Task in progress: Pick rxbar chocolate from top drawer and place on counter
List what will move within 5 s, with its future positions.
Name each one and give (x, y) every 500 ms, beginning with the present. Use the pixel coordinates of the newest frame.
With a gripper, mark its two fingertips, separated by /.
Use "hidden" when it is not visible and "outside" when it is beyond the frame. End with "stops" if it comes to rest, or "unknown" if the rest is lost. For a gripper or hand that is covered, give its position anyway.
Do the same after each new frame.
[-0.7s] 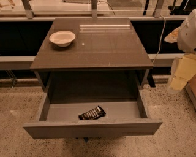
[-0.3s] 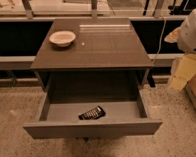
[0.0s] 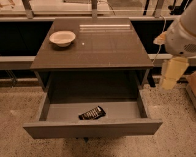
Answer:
robot gripper with yellow fingers: (163, 91)/(154, 42) (148, 98)/(130, 56) (140, 101)/(118, 63) (133, 103)/(111, 68) (123, 106)/(101, 76) (111, 108)/(97, 90) (106, 111)/(94, 98) (105, 115)/(92, 103) (103, 119)/(89, 107) (102, 120)/(89, 109) (99, 119)/(90, 109)

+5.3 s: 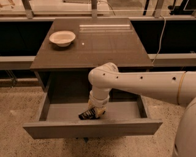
black rxbar chocolate bar: (92, 113) (93, 107) (94, 93) (97, 78) (101, 62) (99, 56) (97, 49) (95, 51) stops
robot gripper with yellow fingers: (97, 117)/(91, 109) (97, 111)/(91, 102) (99, 98)/(92, 88) (102, 84)/(94, 73) (107, 67)/(100, 57) (104, 61)/(99, 52) (101, 54)/(98, 46) (98, 55)/(96, 47) (98, 55)/(96, 47) (99, 59)/(95, 42) (102, 59)/(98, 36)

